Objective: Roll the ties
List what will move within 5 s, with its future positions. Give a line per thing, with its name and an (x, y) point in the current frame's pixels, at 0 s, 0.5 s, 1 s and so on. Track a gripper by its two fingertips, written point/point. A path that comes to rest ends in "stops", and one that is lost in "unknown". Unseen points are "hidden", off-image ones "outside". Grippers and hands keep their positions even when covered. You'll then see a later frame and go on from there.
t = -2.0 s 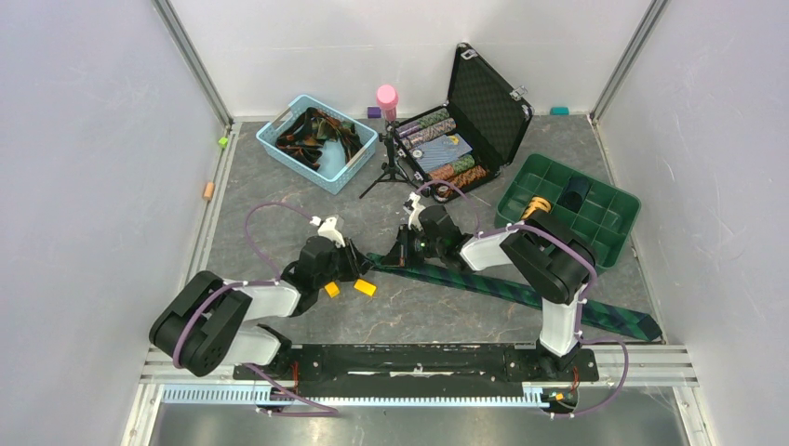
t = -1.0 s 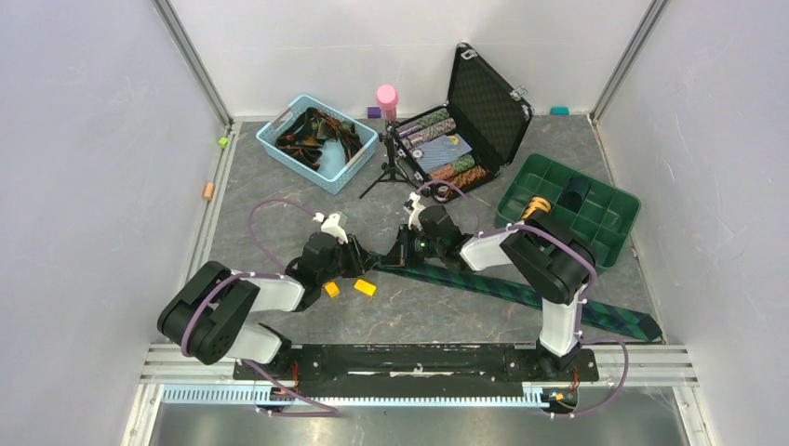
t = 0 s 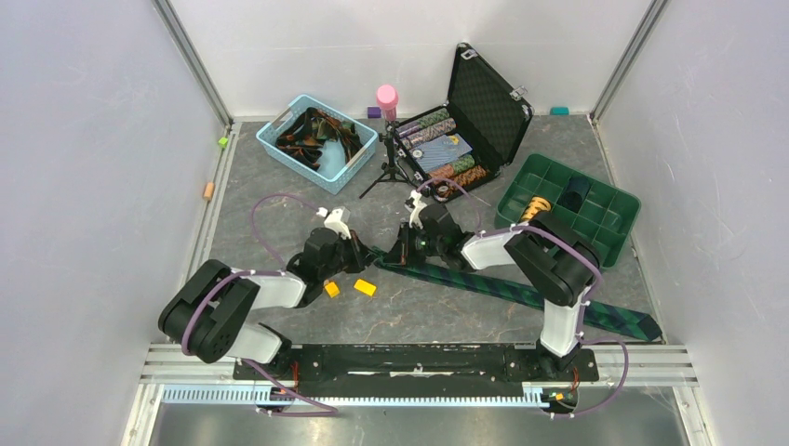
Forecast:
green and navy striped tie: (520, 293) (523, 293) (523, 293) (523, 293) (525, 293) (525, 293) (525, 293) (527, 292) (529, 292) (533, 292) (538, 294)
robot's left gripper: (378, 254)/(378, 254) (383, 254)/(383, 254) (388, 254)/(388, 254) (396, 256)/(396, 256) (401, 260)/(401, 260) (401, 260)/(407, 266) (405, 262)/(411, 268) (414, 265)/(416, 267) (414, 265)/(418, 268) stops
robot's right gripper: (385, 260)/(385, 260) (396, 249)/(397, 249) (434, 248)/(435, 248) (451, 244)/(452, 244) (476, 234)/(479, 234) (481, 242)/(484, 242) (481, 243)/(484, 243) (474, 246)/(477, 246) (443, 247)/(443, 247) (433, 248)/(433, 248) (430, 219)/(430, 219)

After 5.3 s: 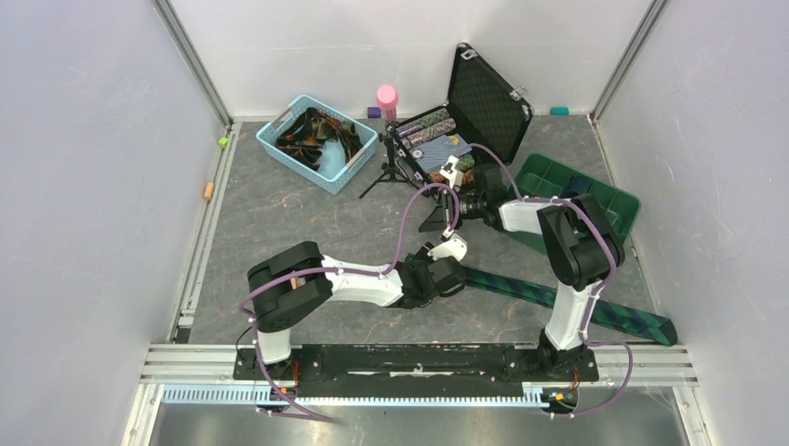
robot's right gripper: (420, 229)/(420, 229) (413, 250)/(413, 250) (418, 255)/(418, 255) (418, 243)/(418, 243) (407, 246)/(407, 246) (413, 258)/(413, 258) (413, 257)/(413, 257) (414, 258)/(414, 258) (413, 256)/(413, 256) (415, 230)/(418, 229) (412, 255)/(413, 255)

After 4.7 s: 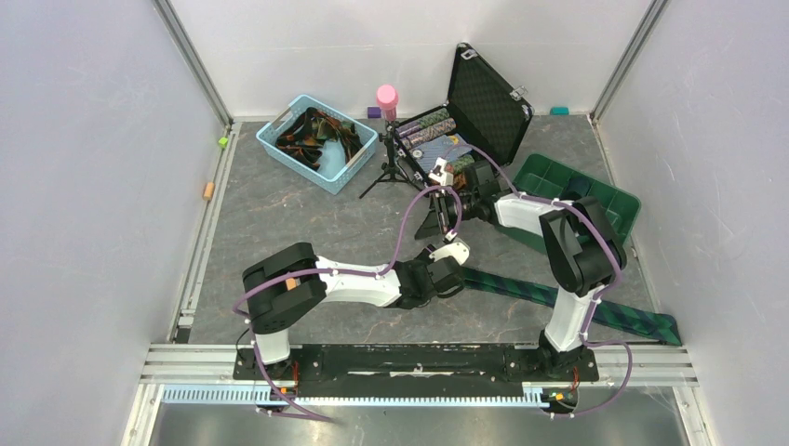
robot's left gripper: (417, 266)/(426, 274) (416, 266)/(426, 275) (416, 266)/(427, 276) (413, 263)/(428, 278) (408, 251)/(430, 266) (389, 269)/(411, 273) (394, 269)/(416, 271) (398, 266)/(416, 267) (401, 264)/(419, 265) stops
robot's right gripper: (416, 237)/(417, 237) (413, 257)/(414, 257) (419, 262)/(420, 262) (420, 262)/(420, 262) (420, 262)/(420, 262) (420, 262)/(420, 262) (420, 262)/(420, 262) (420, 262)/(420, 262) (420, 262)/(420, 262) (419, 261)/(419, 261) (422, 248)/(422, 248)

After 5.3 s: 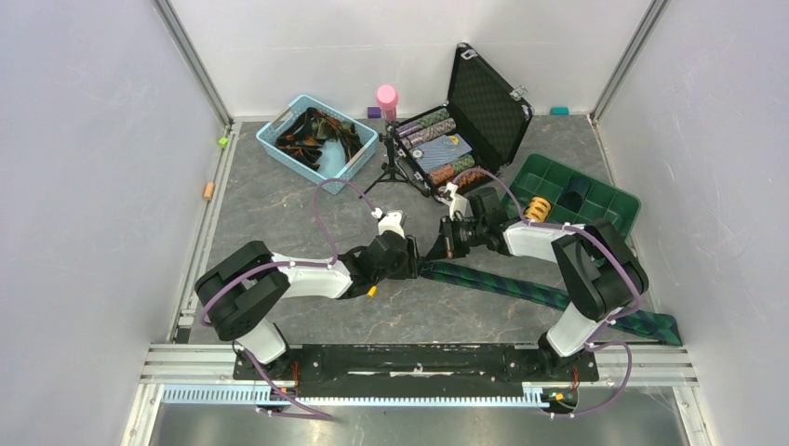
green and navy striped tie: (546, 296) (546, 296) (546, 296) (546, 296) (546, 296) (544, 296) (539, 297) (533, 298) stops
robot's left gripper: (407, 263)/(423, 263) (407, 263)/(423, 264) (409, 264)/(427, 265) (418, 265)/(433, 267) (421, 268)/(427, 268) (413, 269)/(418, 269) (387, 261)/(391, 262) (375, 253)/(378, 255) stops
robot's right gripper: (427, 258)/(427, 258) (431, 264)/(431, 264) (433, 268)/(433, 268) (433, 268)/(433, 268) (433, 268)/(433, 268) (438, 255)/(438, 255) (445, 248)/(445, 248) (448, 249)/(448, 249) (468, 239)/(468, 239) (491, 234)/(491, 234) (492, 233)/(492, 233)

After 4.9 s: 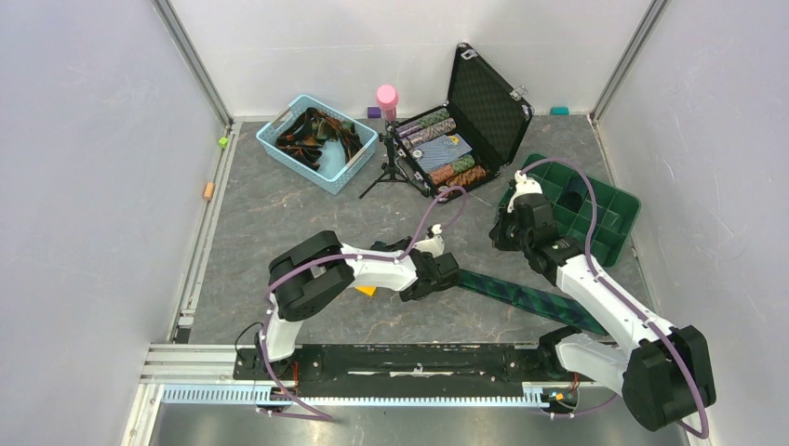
green and navy striped tie: (530, 298) (530, 298) (530, 298) (529, 297) (528, 296) (525, 294) (525, 294) (521, 292) (515, 290) stops
robot's left gripper: (375, 250)/(377, 252) (380, 251)/(385, 258) (385, 254)/(390, 261) (386, 254)/(394, 265) (397, 260)/(405, 269) (395, 257)/(409, 269) (402, 256)/(418, 270) (392, 243)/(411, 253) (328, 225)/(359, 218) (307, 237)/(335, 223) (308, 238)/(336, 224)
robot's right gripper: (492, 233)/(492, 233) (492, 233)/(492, 233) (493, 231)/(493, 231) (494, 231)/(494, 231) (494, 231)/(494, 231) (493, 231)/(493, 231) (491, 230)/(491, 230) (484, 227)/(495, 227) (406, 242)/(426, 222) (381, 261)/(393, 233) (389, 269)/(399, 241)

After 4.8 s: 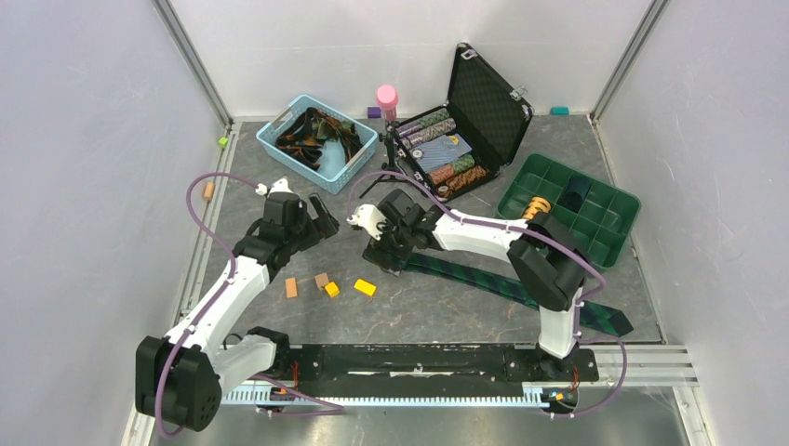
robot's left gripper: (308, 238)/(336, 224) (309, 240)/(336, 226) (311, 241)/(338, 227) (312, 243)/(339, 229) (312, 245)/(339, 231) (322, 244)/(348, 231) (349, 243)/(373, 236) (358, 245)/(379, 239) (361, 250)/(382, 244) (371, 254)/(391, 249) (382, 253)/(398, 247)
robot's right gripper: (385, 268)/(396, 239) (389, 271)/(398, 242) (392, 268)/(398, 249) (391, 268)/(398, 248) (391, 266)/(396, 251) (384, 261)/(398, 238) (398, 243)/(401, 241) (391, 247)/(391, 247) (401, 252)/(401, 252) (406, 255)/(406, 255) (407, 257)/(407, 257)

